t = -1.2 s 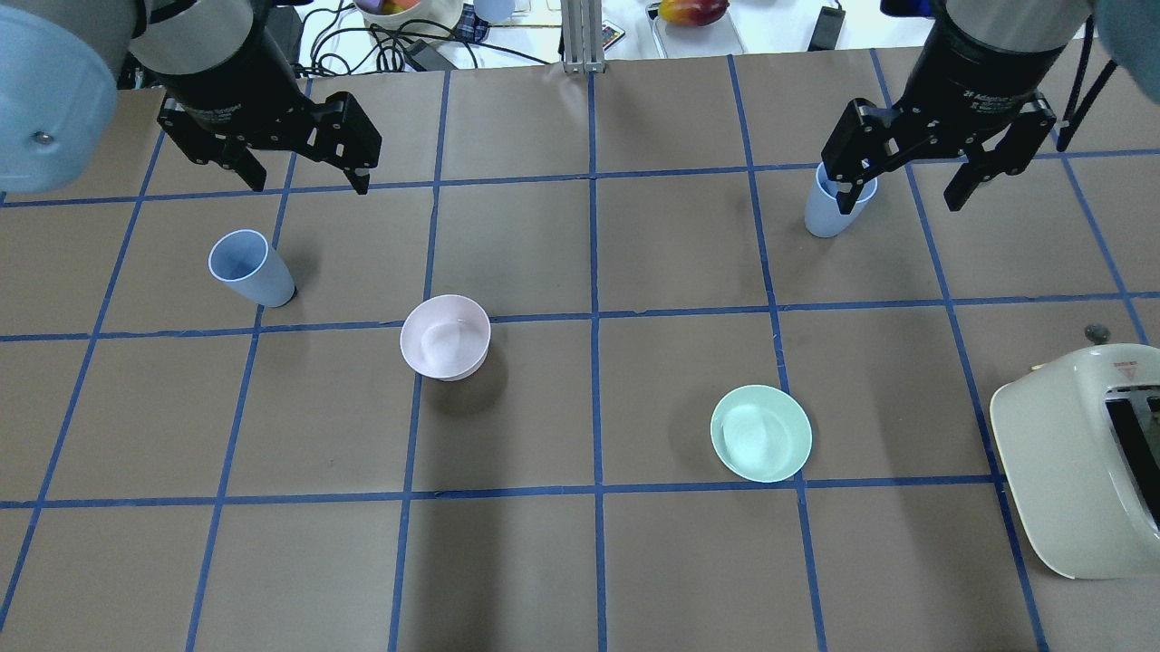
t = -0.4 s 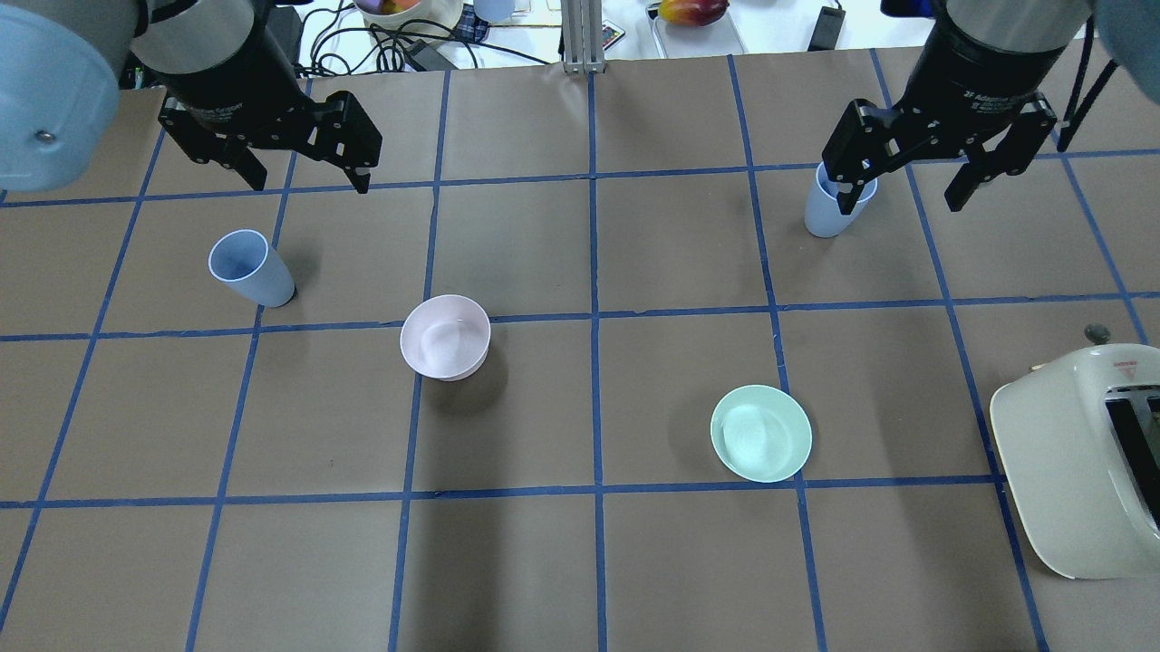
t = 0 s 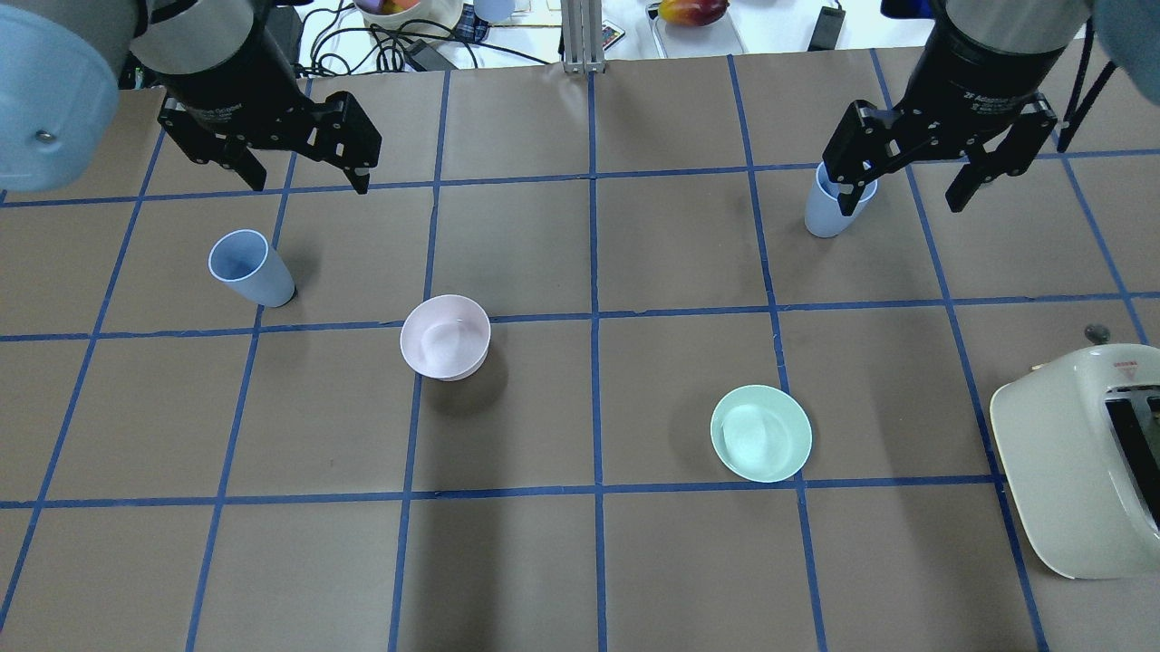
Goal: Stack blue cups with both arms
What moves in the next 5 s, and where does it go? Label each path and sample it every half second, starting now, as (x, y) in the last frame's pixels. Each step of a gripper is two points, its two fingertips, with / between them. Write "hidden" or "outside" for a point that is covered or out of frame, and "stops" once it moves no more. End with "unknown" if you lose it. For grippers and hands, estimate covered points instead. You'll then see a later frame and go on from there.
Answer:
blue cup: (252, 268) (252, 268) (252, 268) (252, 268) (252, 268) (254, 267) (274, 256) (361, 218) (523, 240) (576, 263) (605, 275)
robot's left gripper: (267, 183)/(361, 185) (265, 181)/(360, 184) (250, 162)/(343, 163) (238, 175)/(314, 177) (240, 242)/(304, 242) (265, 268)/(297, 268) (281, 248)/(284, 248) (383, 207)/(386, 207) (557, 238)/(560, 238) (615, 271)/(618, 271) (577, 246)/(618, 250)
robot's right gripper: (847, 208)/(945, 206) (847, 209)/(946, 206) (847, 209)/(947, 206) (852, 202)/(952, 198) (866, 161)/(958, 152) (872, 145)/(952, 139) (868, 168)/(940, 162) (862, 187)/(930, 182) (849, 199)/(905, 196) (865, 203)/(876, 203) (881, 186)/(885, 186)

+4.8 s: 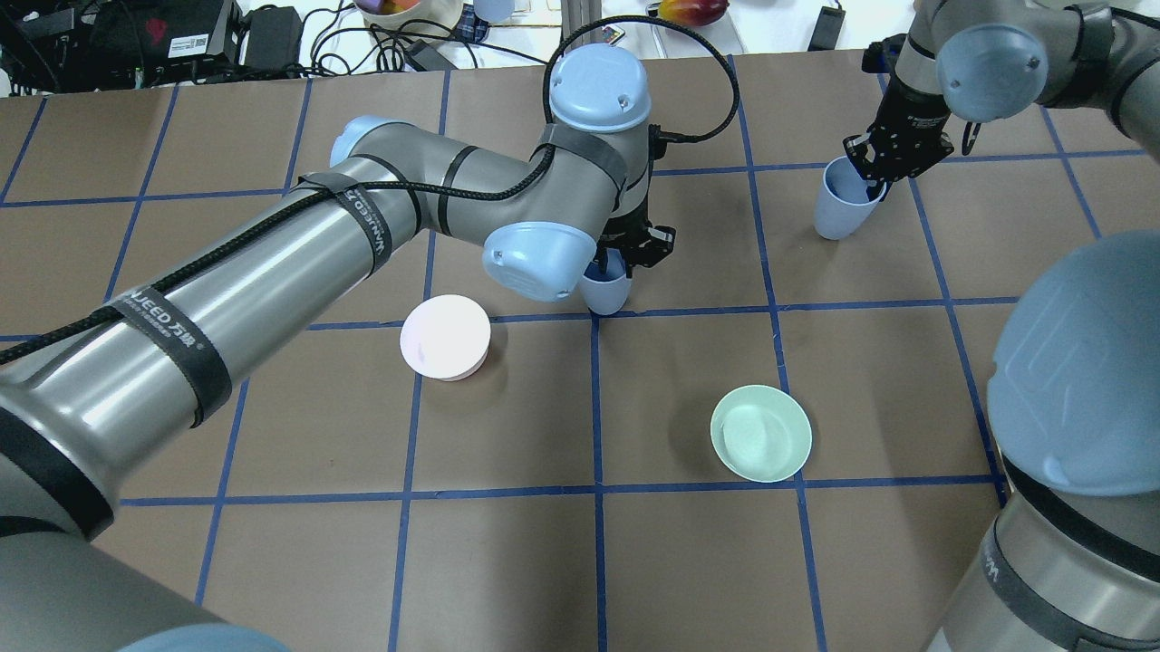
blue cup: (848, 197) (851, 178) (777, 172) (681, 186) (616, 211) (602, 233) (600, 241) (601, 247) stops
robot's left gripper: (607, 265)/(623, 268) (521, 231)/(593, 234) (382, 273)/(470, 276) (318, 258)/(409, 256) (299, 227)/(391, 223) stops
robot's right gripper: (873, 196)/(877, 196) (885, 178)/(889, 178) (824, 171)/(828, 171) (708, 190)/(712, 191) (648, 216)/(652, 216) (633, 238)/(637, 239) (631, 243)/(634, 244) (625, 238)/(639, 240) (625, 182)/(700, 196) (728, 155)/(815, 163) (791, 191)/(887, 194)

